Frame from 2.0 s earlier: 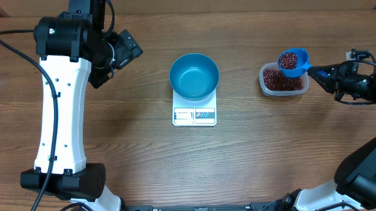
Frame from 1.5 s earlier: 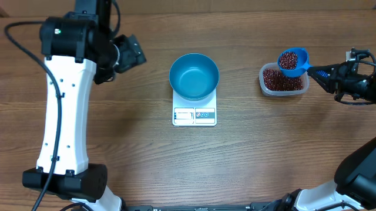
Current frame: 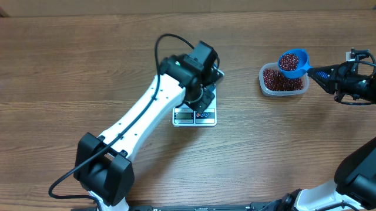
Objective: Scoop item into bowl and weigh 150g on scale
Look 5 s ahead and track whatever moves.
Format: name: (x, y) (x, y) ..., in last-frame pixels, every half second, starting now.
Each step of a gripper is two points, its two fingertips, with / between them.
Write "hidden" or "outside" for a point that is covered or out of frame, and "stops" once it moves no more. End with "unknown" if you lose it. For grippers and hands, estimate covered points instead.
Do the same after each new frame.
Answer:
robot's left gripper: (201, 103)/(201, 103) (211, 113)/(212, 113) (206, 112)/(206, 112) (204, 113)/(204, 113) (202, 112)/(202, 112) (200, 114)/(200, 114) (201, 115)/(201, 115) (200, 116)/(200, 116) (200, 117)/(200, 117) (201, 115)/(201, 115) (202, 115)/(202, 115)

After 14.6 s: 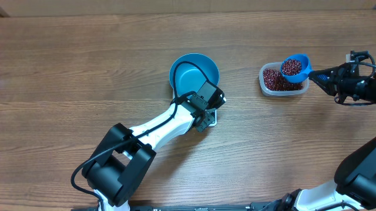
robot's left gripper: (200, 114)/(200, 114) (200, 114)/(200, 114) (199, 114)/(199, 114) (199, 114)/(199, 114) (199, 115)/(199, 115) (199, 115)/(199, 115) (201, 117)/(201, 117) (200, 111)/(203, 115) (184, 98)/(206, 122) (156, 111)/(181, 133) (152, 100)/(173, 124)

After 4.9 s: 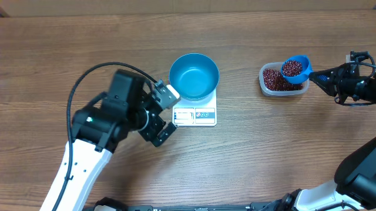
blue plastic scoop: (300, 70) (300, 70) (300, 70) (300, 72) (299, 74) (280, 61) (249, 58) (219, 65) (206, 67) (205, 63) (207, 60)
robot's left gripper: (153, 103)/(174, 127) (152, 95)/(173, 119) (151, 99)/(172, 122) stops
robot's right gripper: (310, 77)/(310, 77) (311, 76)/(311, 76) (311, 76)/(311, 76) (311, 76)/(311, 76) (310, 80)/(310, 80) (299, 64)/(299, 64) (257, 64)/(257, 64) (229, 71)/(229, 71) (215, 72)/(215, 72) (213, 69)/(213, 69) (214, 66)/(214, 66)

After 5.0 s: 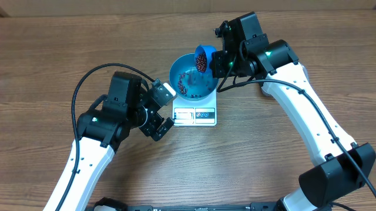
robot's left gripper: (151, 99)/(172, 121) (150, 96)/(172, 119) (150, 97)/(172, 120) (160, 98)/(178, 124) (157, 95)/(177, 119) stops
robot's right gripper: (214, 66)/(214, 66) (215, 65)/(215, 65) (215, 65)/(215, 65) (215, 65)/(215, 65) (215, 65)/(215, 65) (215, 65)/(215, 65) (212, 67)/(212, 67) (211, 71)/(211, 71) (208, 72)/(208, 72) stops

